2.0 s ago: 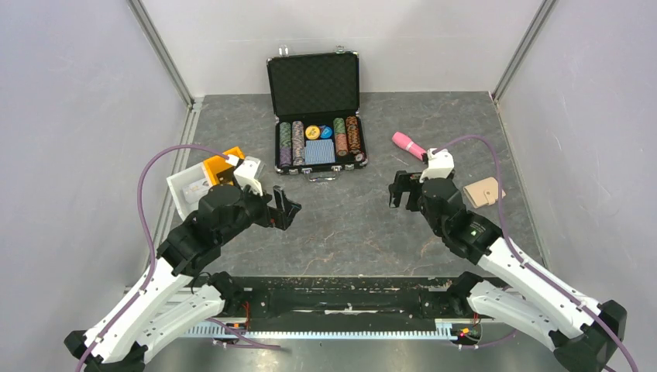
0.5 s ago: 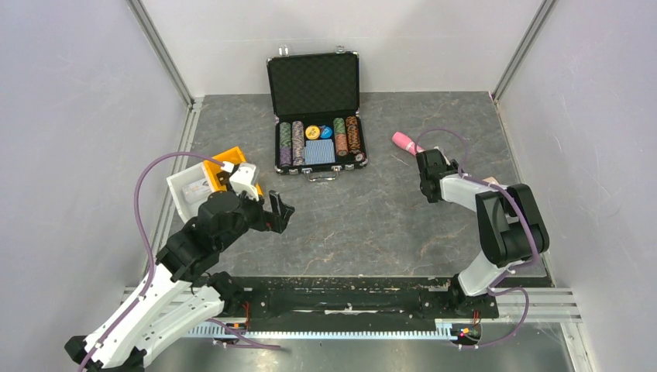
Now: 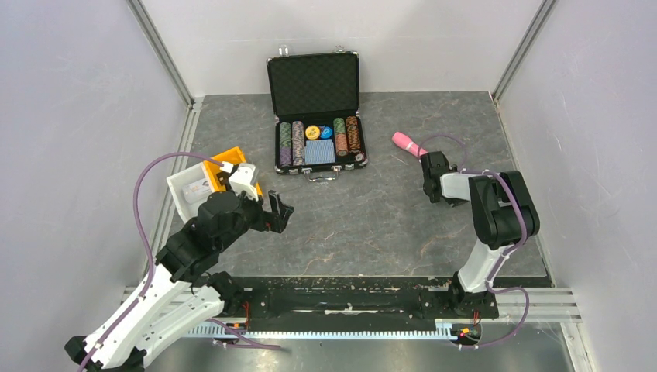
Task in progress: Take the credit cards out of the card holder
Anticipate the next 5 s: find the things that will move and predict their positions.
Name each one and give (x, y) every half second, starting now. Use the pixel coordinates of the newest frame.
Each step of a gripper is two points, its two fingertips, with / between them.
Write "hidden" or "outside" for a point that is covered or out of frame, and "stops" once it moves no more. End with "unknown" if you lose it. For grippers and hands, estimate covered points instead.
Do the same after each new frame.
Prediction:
tan card holder: hidden hidden hidden (476, 198) (453, 207) (404, 223) (377, 235) (363, 239) (360, 238) (349, 237) (349, 237)
robot's left gripper: (265, 200)/(292, 207) (265, 200)/(292, 207) (265, 200)/(291, 207) (265, 201)/(291, 208) (265, 201)/(291, 208) (262, 200)/(289, 207) (263, 201)/(290, 208) (290, 216)/(313, 221) (300, 232)/(321, 234) (293, 234)/(314, 234) (285, 228)/(307, 227)
robot's right gripper: (469, 198)/(478, 192) (475, 196)/(480, 193) (476, 194)/(476, 194) (468, 198)/(468, 198) (442, 206)/(442, 206) (386, 238)/(386, 238) (357, 256)/(365, 247) (375, 243)/(392, 237) (366, 243)/(377, 240) (355, 234)/(363, 231) (348, 234)/(355, 231)

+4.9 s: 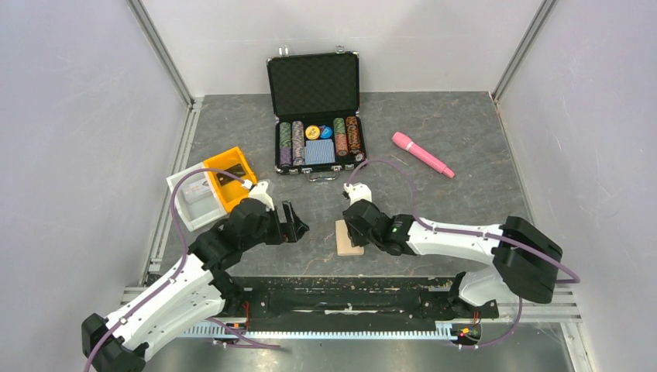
tan card holder: (349, 237) (349, 237) (349, 237) (349, 237) (349, 237) (347, 236) (346, 241) (342, 243) (341, 243) stops
robot's left gripper: (285, 228)/(307, 227) (284, 229)/(306, 227) (288, 233)/(309, 231) (290, 234)/(311, 232) (290, 235)/(311, 233) (296, 241)/(316, 239) (305, 244)/(323, 242) (321, 246)/(336, 243) (333, 246)/(333, 246) stops
robot's right gripper: (350, 233)/(357, 231) (350, 233)/(354, 231) (354, 232)/(354, 232) (352, 237)/(360, 234) (351, 237)/(358, 234) (353, 234)/(353, 234) (351, 239)/(351, 239) (348, 241)/(348, 241) (348, 240)/(348, 240) (362, 234)/(362, 234) (359, 237)/(372, 230)

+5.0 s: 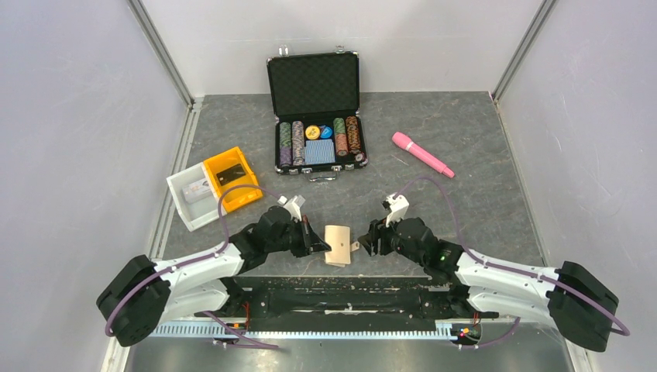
robot's left gripper: (330, 248)/(330, 248) (331, 246)/(331, 246) (331, 247)/(331, 247) (323, 247)/(334, 245) (322, 242)/(339, 239) (327, 241)/(345, 238) (330, 243)/(335, 243) (322, 243)/(326, 243) (316, 246)/(328, 245) (317, 242)/(332, 241) (335, 230)/(351, 229)
robot's right gripper: (359, 237)/(373, 231) (357, 249)/(367, 241) (351, 253)/(358, 246) (358, 241)/(358, 240) (358, 244)/(358, 243) (356, 242)/(356, 242) (359, 241)/(359, 241) (373, 236)/(373, 236) (362, 234)/(362, 234) stops

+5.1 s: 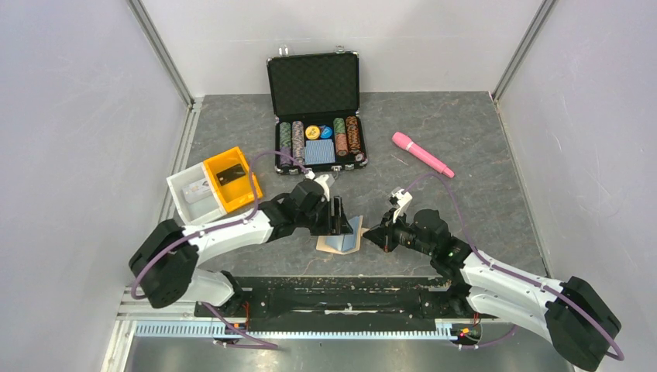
tan card holder: (340, 234) (342, 234) (344, 233) (348, 230) (354, 231) (360, 233) (357, 237) stops
robot's left gripper: (337, 232)/(352, 231) (342, 237)/(354, 237) (337, 238)/(349, 239) (332, 245)/(343, 245) (333, 245)/(343, 245) (326, 242)/(339, 242) (338, 233)/(346, 232) (350, 231)/(357, 231) (359, 231)/(367, 231) (360, 231)/(368, 231) (345, 226)/(355, 226)
robot's right gripper: (364, 233)/(364, 233) (365, 233)/(365, 233) (368, 233)/(368, 233) (360, 228)/(364, 225) (367, 227)/(372, 225) (378, 233)/(378, 233) (375, 238)/(375, 238) (372, 241)/(376, 240) (373, 229)/(378, 227) (363, 234)/(366, 232) (364, 242)/(367, 241)

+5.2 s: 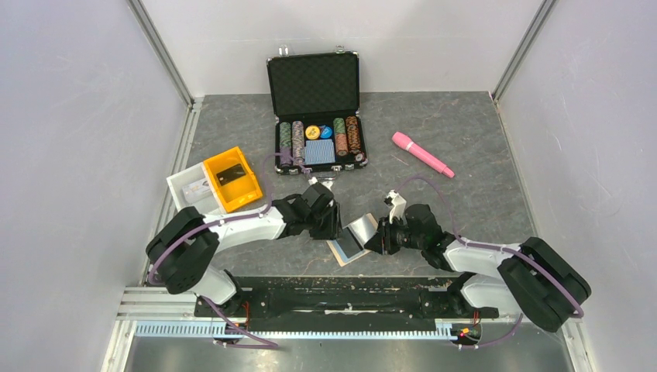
black credit card: (349, 243) (350, 242) (350, 242) (350, 242) (350, 242) (350, 242) (350, 241) (350, 241) (350, 240) (354, 238) (363, 234)

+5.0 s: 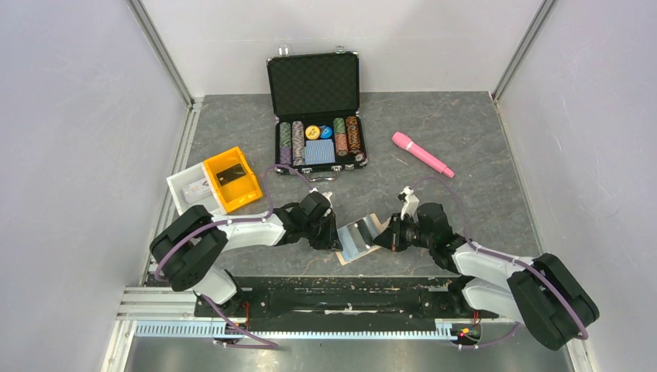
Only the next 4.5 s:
black credit card: (361, 234) (366, 222) (366, 216) (356, 229) (348, 241) (346, 242) (303, 198) (246, 163) (232, 169) (235, 170)
robot's left gripper: (340, 248)/(341, 248) (336, 245)/(346, 245) (334, 222)/(348, 224) (327, 221)/(341, 226) (338, 229)/(342, 231) (340, 234)/(340, 234) (295, 190)/(295, 190) (242, 153)/(242, 153) (218, 161)/(218, 161) (224, 161)/(224, 161)
robot's right gripper: (373, 241)/(373, 241) (382, 229)/(382, 229) (377, 220)/(377, 220) (366, 236)/(366, 236) (364, 243)/(364, 243) (363, 243)/(364, 237) (363, 236)/(372, 219) stops

